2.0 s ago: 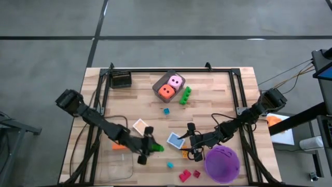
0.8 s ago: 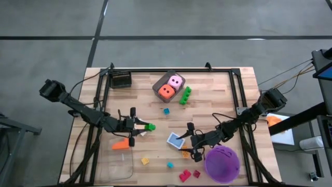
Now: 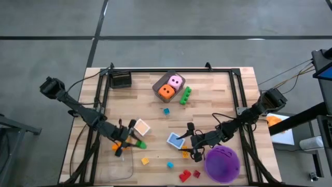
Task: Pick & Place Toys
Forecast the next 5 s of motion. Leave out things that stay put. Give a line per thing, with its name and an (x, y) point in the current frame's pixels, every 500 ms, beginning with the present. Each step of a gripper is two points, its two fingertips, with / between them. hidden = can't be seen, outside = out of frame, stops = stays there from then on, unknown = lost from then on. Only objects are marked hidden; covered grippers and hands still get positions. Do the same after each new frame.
small green block: (141, 145) (125, 156) (119, 158) (122, 157) (126, 156) stops
robot's left gripper: (142, 144)/(140, 147) (121, 161)/(117, 164) (121, 158)/(118, 161) (126, 150)/(120, 159) (133, 131)/(132, 142) (135, 126)/(134, 138) (136, 122)/(137, 133) stops
robot's right gripper: (178, 149)/(176, 140) (178, 149)/(177, 140) (178, 149)/(177, 140) (178, 149)/(177, 140) (176, 145)/(175, 135) (177, 138)/(177, 129) (166, 146)/(164, 138) (153, 165)/(149, 157) (148, 166)/(144, 158) stops

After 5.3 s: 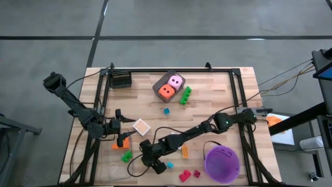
yellow block: hidden hidden hidden (141, 172) (131, 172) (126, 162) (129, 163) stops
robot's left gripper: (136, 121)/(137, 131) (136, 121)/(137, 131) (136, 121)/(137, 131) (136, 121)/(137, 132) (133, 126)/(133, 137) (130, 123)/(131, 134) (130, 123)/(131, 134) (131, 123)/(131, 134) (131, 128)/(131, 139) stops
robot's right gripper: (147, 166)/(142, 159) (145, 164)/(143, 161) (145, 167)/(143, 164) (142, 175)/(139, 171) (133, 179)/(130, 176) (127, 161)/(125, 156) (129, 165)/(123, 152) (128, 176)/(120, 162) (136, 163)/(133, 148) (164, 163)/(159, 151) (167, 167)/(168, 154)

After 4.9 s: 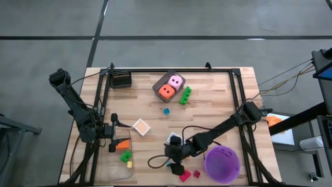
blue block: (170, 165) (170, 165) hidden hidden hidden (146, 158) (130, 159) (128, 159) (129, 161) stops
robot's right gripper: (167, 166)/(167, 153) (169, 171)/(170, 159) (169, 170)/(171, 158) (170, 166)/(171, 161) (168, 163)/(168, 160) (145, 161)/(144, 158) (129, 162)/(129, 159) (127, 165)/(125, 159) (125, 171)/(120, 157) (129, 166)/(126, 149) (155, 143)/(156, 127)

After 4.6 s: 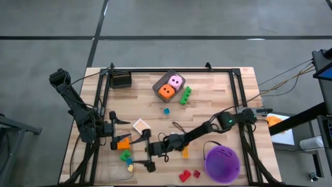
robot's left gripper: (130, 123)/(131, 134) (135, 124)/(136, 135) (156, 123)/(158, 133) (173, 107)/(176, 115) (179, 97)/(184, 104) (181, 96)/(186, 103) (178, 95)/(183, 101) (179, 96)/(184, 103) (185, 99)/(189, 106) stops
robot's right gripper: (131, 161)/(130, 144) (162, 140)/(163, 124) (175, 134)/(177, 119) (180, 135)/(183, 120) (192, 143)/(194, 126) (191, 142)/(193, 126) stops

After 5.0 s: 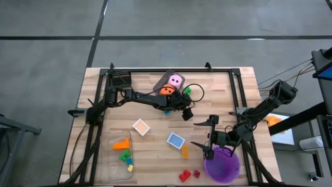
robot's left gripper: (186, 100)/(190, 108) (190, 104)/(194, 112) (187, 103)/(192, 110) (183, 101)/(188, 107) (185, 104)/(185, 104) (185, 104)/(185, 104) (183, 99)/(184, 101) (181, 96)/(186, 103) (179, 93)/(185, 101) (177, 92)/(183, 99) (178, 94)/(182, 100)

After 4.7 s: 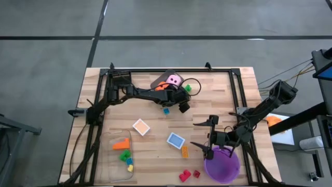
long green block: (185, 93) (187, 95) (188, 98) (188, 103) (188, 107) (189, 109) stops
robot's left gripper: (177, 93)/(183, 100) (179, 95)/(181, 98) (181, 101)/(181, 101) (183, 107)/(183, 107) (183, 106)/(183, 106) (184, 113)/(184, 116) (182, 116)/(181, 121) (151, 114)/(150, 119) (144, 113)/(143, 118) (141, 112)/(140, 117) (136, 111)/(135, 116)
robot's right gripper: (190, 141)/(193, 125) (190, 141)/(193, 125) (190, 141)/(193, 125) (190, 141)/(193, 125) (190, 141)/(193, 125) (190, 141)/(193, 125) (189, 139)/(192, 123) (180, 115)/(187, 105) (184, 106)/(194, 101) (185, 110)/(195, 105) (185, 110)/(195, 106)

